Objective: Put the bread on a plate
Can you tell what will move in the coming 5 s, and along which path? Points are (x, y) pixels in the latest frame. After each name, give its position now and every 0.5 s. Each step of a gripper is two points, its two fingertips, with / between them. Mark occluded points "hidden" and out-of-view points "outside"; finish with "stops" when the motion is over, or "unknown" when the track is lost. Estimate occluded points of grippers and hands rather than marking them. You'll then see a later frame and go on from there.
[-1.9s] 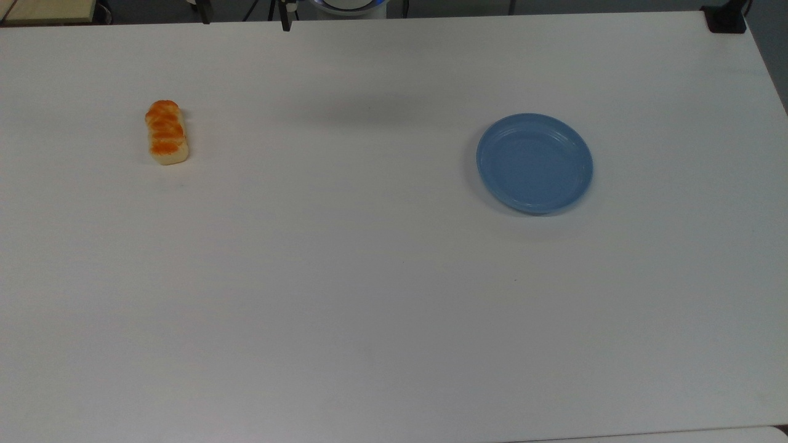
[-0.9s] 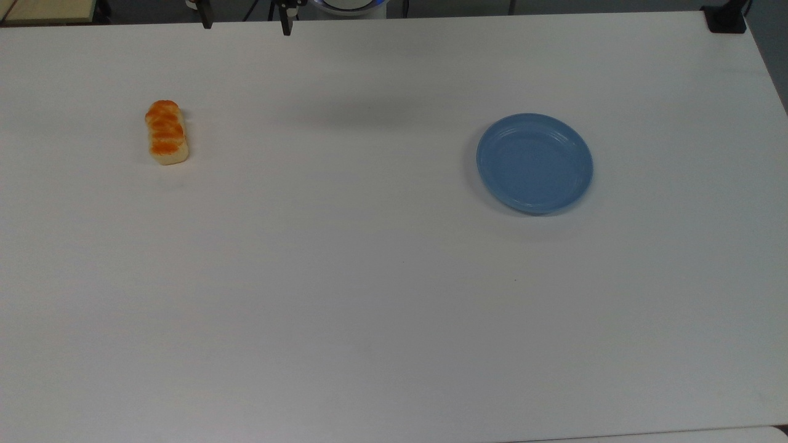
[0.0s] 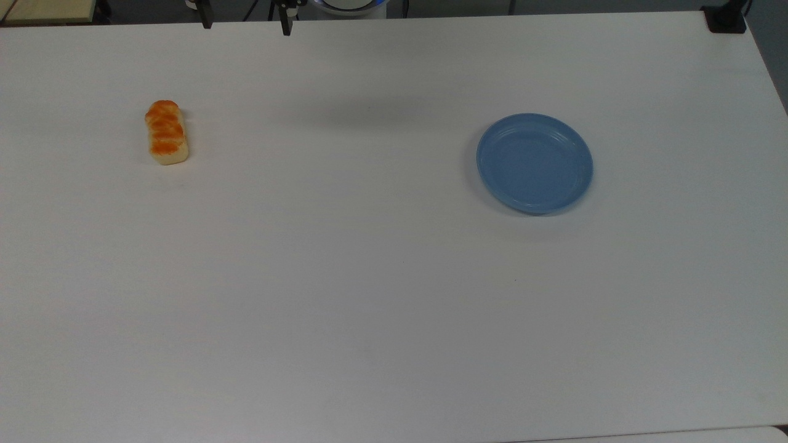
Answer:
golden bread roll: (166, 132) (166, 132) (166, 132) (166, 132) (166, 132) (166, 132) (166, 132) (165, 133) (159, 135) (190, 124) (314, 109)
gripper: (209, 25)/(281, 33) (209, 25)/(281, 33) (211, 27)/(284, 35) (205, 31)/(274, 38) (146, 88)/(209, 91) (143, 105)/(201, 107) (140, 124)/(195, 128) (134, 136)/(186, 142) (148, 144)/(181, 147) (183, 132)/(209, 134) (292, 116)/(322, 120)

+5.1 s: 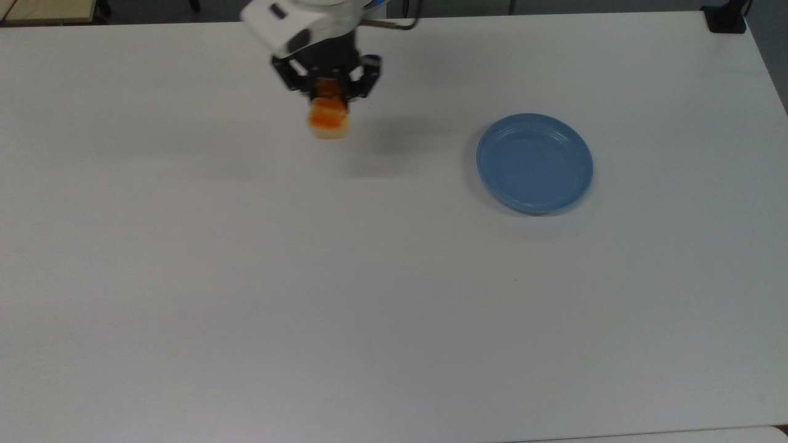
golden bread roll: (327, 107) (445, 107) (517, 120) (533, 154) (542, 158) (547, 164) stops
gripper: (309, 113)/(339, 117) (446, 109)/(473, 114) (512, 132)/(537, 137) (530, 171)/(554, 178) (539, 174)/(564, 182) (528, 169)/(577, 185) (471, 145)/(529, 168) (344, 37)/(412, 52) outside/(274, 0) (206, 12)/(280, 23) (255, 28)/(329, 31)

